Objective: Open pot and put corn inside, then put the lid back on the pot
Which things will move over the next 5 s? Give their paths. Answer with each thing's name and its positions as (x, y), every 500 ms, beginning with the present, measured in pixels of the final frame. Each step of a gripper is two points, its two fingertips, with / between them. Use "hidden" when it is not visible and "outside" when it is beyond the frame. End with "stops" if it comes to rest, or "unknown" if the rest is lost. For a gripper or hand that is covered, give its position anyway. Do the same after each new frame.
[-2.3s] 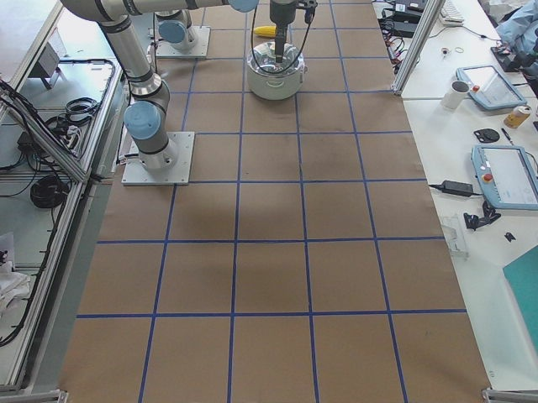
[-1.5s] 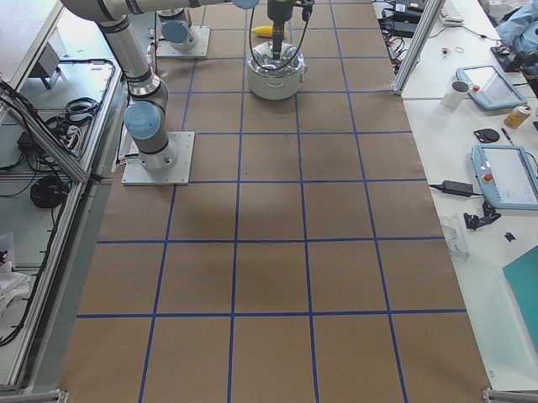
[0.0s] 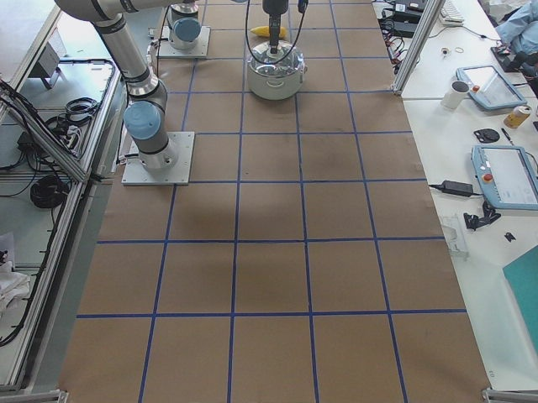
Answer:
robot's left gripper: (274, 15)/(273, 21) (268, 24)/(267, 30) (269, 27)/(268, 34) (269, 30)/(268, 36) (269, 33)/(268, 36) (267, 22)/(266, 25) outside outside outside stops

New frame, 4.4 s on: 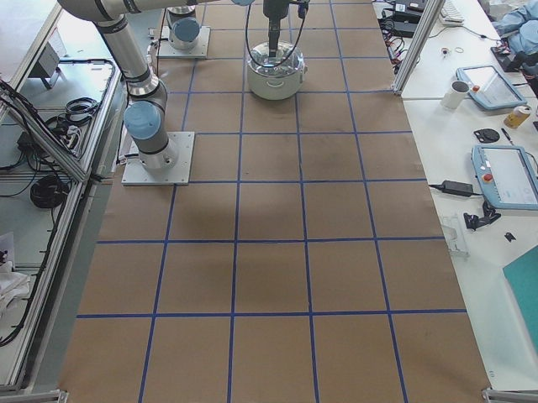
robot's left gripper: outside outside outside outside outside outside outside outside outside outside (274, 0)/(274, 3)
robot's right gripper: (274, 41)/(273, 56) (274, 41)/(273, 57) (274, 41)/(273, 57) (274, 41)/(273, 57) (277, 37)/(273, 53) (278, 34)/(275, 47) (277, 42)/(274, 54) (277, 46)/(274, 56) (277, 49)/(275, 56) (280, 40)/(278, 47) (277, 33)/(276, 41)

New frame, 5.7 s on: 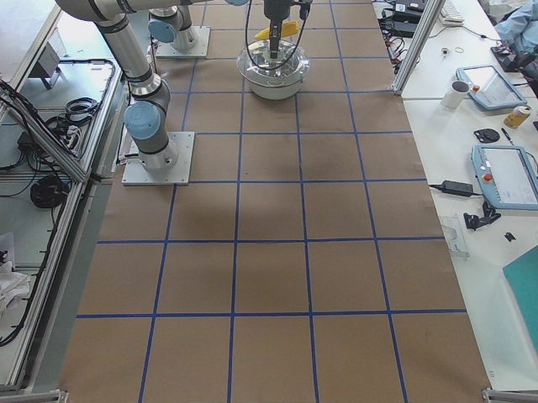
yellow corn cob: (277, 31) (283, 37) (282, 46) (280, 56) (277, 66) stops
glass pot lid: (273, 61) (272, 62) (271, 62) (271, 62) (270, 61) (273, 60) (278, 58) (280, 54) (280, 47) (278, 47) (275, 50)
robot's left gripper: (277, 31)/(277, 34) (280, 42)/(280, 45) (276, 54)/(276, 57) (276, 57)/(275, 60) (277, 49)/(276, 59) (286, 29)/(284, 41) (294, 9)/(293, 19) outside outside stops
robot's right gripper: (275, 48)/(274, 57) (275, 50)/(274, 59) (274, 50)/(273, 59) (273, 49)/(272, 58) (273, 49)/(272, 58) (272, 49)/(271, 58) (275, 49)/(273, 58) (285, 39)/(283, 47) (285, 35)/(283, 42) (276, 42)/(274, 49) (276, 43)/(274, 49)

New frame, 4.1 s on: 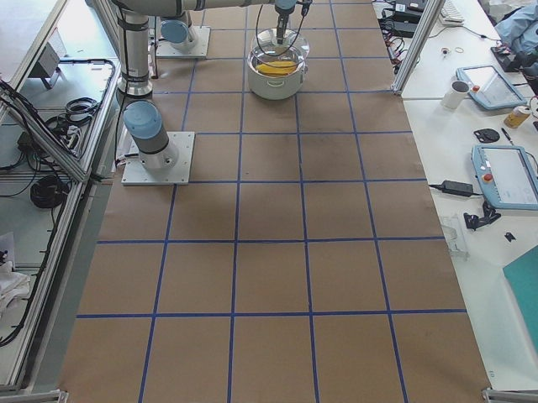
glass pot lid: (280, 45) (277, 48) (274, 50) (275, 52) (275, 53) stops
robot's right gripper: (282, 37)/(279, 45) (276, 42)/(274, 49) (276, 43)/(274, 50) (274, 46)/(272, 53) (276, 47)/(274, 53) (276, 47)/(274, 54) (276, 48)/(275, 54) (277, 48)/(275, 54) (278, 48)/(276, 54) (278, 44)/(275, 55) (282, 37)/(278, 50)

